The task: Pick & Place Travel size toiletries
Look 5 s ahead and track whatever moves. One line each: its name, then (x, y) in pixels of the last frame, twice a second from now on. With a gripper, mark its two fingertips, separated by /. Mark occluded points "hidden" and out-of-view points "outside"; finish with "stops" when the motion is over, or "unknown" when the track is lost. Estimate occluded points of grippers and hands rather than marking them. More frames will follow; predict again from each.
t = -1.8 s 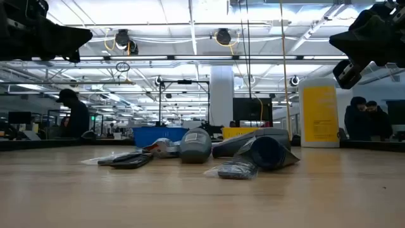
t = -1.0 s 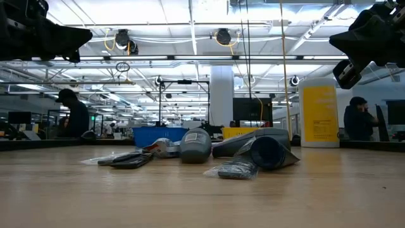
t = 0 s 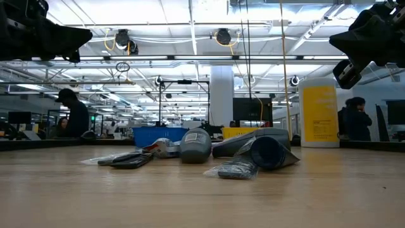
small dark toiletry item: hidden hidden hidden hidden hidden hidden (251, 97) (249, 109) hidden hidden hidden
robot's left gripper: (91, 33)/(90, 32) (91, 32)/(90, 32) (91, 33)/(90, 32) (91, 32)/(90, 32) (92, 35)/(90, 33) (96, 39)/(95, 38) (98, 57)/(98, 56) (109, 83)/(109, 82) (116, 90)/(116, 89) (121, 72)/(121, 71) (160, 73)/(160, 73)
robot's right gripper: (334, 59)/(333, 60) (326, 58)/(325, 58) (320, 61)/(320, 61) (287, 84)/(287, 86) (252, 103)/(246, 108) (264, 154)/(253, 152) (257, 131)/(257, 131) (249, 103)/(251, 102) (247, 135)/(248, 134) (241, 111)/(245, 108) (247, 107)/(248, 108)

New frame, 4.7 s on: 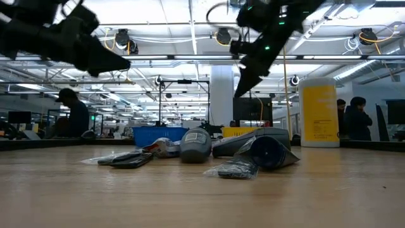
gray bottle with barcode: (196, 146) (194, 146) (193, 146) (192, 146) (196, 117) (181, 94) hidden hidden hidden hidden hidden
robot's left gripper: (132, 64)/(132, 63) (183, 83)/(182, 83) (212, 133)/(180, 142) (205, 155)/(173, 167) (199, 151)/(181, 154) (123, 91)/(110, 79) outside outside outside outside (135, 82)/(134, 78)
robot's right gripper: (235, 97)/(238, 96) (257, 103)/(260, 105) (269, 107)/(272, 110) (269, 108)/(272, 112) (267, 109)/(270, 112) (261, 111)/(265, 112) (248, 90)/(253, 91) (245, 87)/(249, 89) (244, 87)/(248, 89) (245, 88)/(249, 90) (249, 102)/(252, 105)

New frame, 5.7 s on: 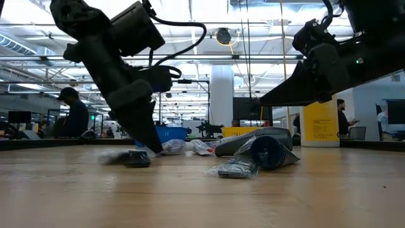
white and purple tube: (170, 148) (171, 144) (200, 95) (211, 72) (214, 80) (221, 98) (218, 116) (215, 134) (216, 144) stops
black comb in plastic wrap: (113, 158) (104, 158) stops
robot's left gripper: (158, 152)/(161, 152) (163, 146)/(163, 147) (197, 97)/(197, 97) (207, 75)/(207, 75) (197, 96)/(198, 97) (218, 101)/(225, 92) (225, 109)/(227, 107) (222, 117)/(224, 115) (221, 119)/(221, 119) (238, 123)/(245, 120) (235, 147)/(247, 148)
robot's right gripper: (258, 103)/(260, 106) (259, 105)/(260, 108) (240, 93)/(243, 102) (212, 57)/(211, 70) (209, 73)/(209, 75) (215, 90)/(215, 91) (215, 92)/(216, 93) (215, 88)/(216, 91) (215, 87)/(216, 94) (258, 104)/(262, 107) (262, 89)/(267, 92)

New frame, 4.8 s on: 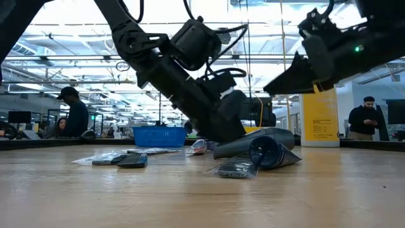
white and purple tube: (218, 144) (218, 144) (218, 144) (218, 144) (218, 144) (218, 144) (218, 144) (218, 144) (222, 140) (234, 125) (247, 111)
white and red toothpaste tube: (197, 148) (199, 147) (183, 147) stops
small white tube: hidden hidden (208, 128) (164, 116) hidden hidden hidden hidden hidden hidden hidden
robot's left gripper: (236, 144)/(250, 143) (236, 148)/(241, 150) (209, 114)/(209, 115) (162, 109)/(162, 109) (156, 138)/(156, 139) (163, 108)/(164, 109) (191, 93)/(190, 87) (193, 127)/(199, 125) (168, 142)/(175, 143) (157, 143)/(164, 146) (158, 137)/(164, 140)
robot's right gripper: (263, 92)/(268, 94) (263, 88)/(268, 93) (265, 87)/(269, 92) (265, 100)/(271, 103) (264, 104)/(270, 105) (259, 88)/(262, 91) (247, 88)/(243, 98) (259, 115)/(258, 118) (218, 123)/(221, 124) (216, 149)/(216, 146) (226, 138)/(226, 138)

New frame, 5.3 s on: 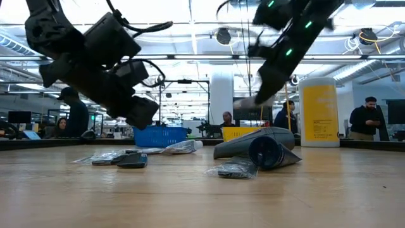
white and purple tube: (253, 103) (249, 100) (245, 97) (243, 96) (243, 95) (200, 91) hidden hidden hidden hidden hidden
robot's left gripper: (147, 119)/(153, 122) (129, 106)/(135, 110) (202, 70)/(201, 68) (239, 92)/(241, 86) (239, 90)/(240, 89) (199, 81)/(200, 82) (156, 105)/(158, 104) (161, 122)/(165, 120) (169, 92)/(172, 86) (176, 90)/(171, 84) (167, 100)/(167, 95)
robot's right gripper: (256, 104)/(257, 104) (274, 92)/(275, 92) (245, 99)/(245, 100) (241, 100)/(241, 101) (241, 100)/(241, 101) (242, 102)/(244, 111) (238, 115)/(244, 123) (238, 115)/(244, 122) (238, 115)/(240, 122) (282, 104)/(271, 125) (354, 142)/(331, 162)

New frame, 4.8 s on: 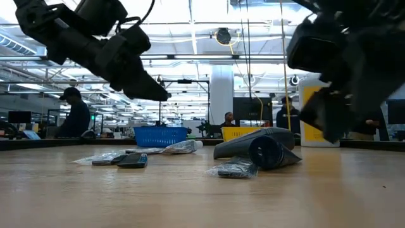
dark blue tube: (272, 153) (269, 152) (267, 152) (264, 151) (249, 149) stops
large gray tube: (255, 143) (251, 143) (248, 143) (244, 143) (240, 142) stops
long comb in plastic wrap: (237, 165) (237, 166) (237, 166) (237, 166) (233, 164) (229, 163) (234, 164) (238, 165) stops
robot's left gripper: (169, 98)/(168, 94) (164, 96)/(163, 90) (164, 89)/(162, 83) (164, 65)/(159, 57) (167, 57)/(162, 48) (216, 110)/(215, 107) (220, 136)/(219, 133) (213, 143)/(211, 142) (219, 106)/(213, 96) (194, 142)/(193, 142) (195, 159)/(195, 159)
robot's right gripper: (344, 116)/(321, 141) (321, 142)/(301, 156) (250, 129)/(251, 130) (280, 115)/(272, 123) (234, 132)/(236, 131) (232, 145)/(229, 149) (285, 126)/(280, 130) (281, 147)/(271, 151) (286, 116)/(282, 122) (285, 155)/(298, 170) (288, 163)/(305, 186)

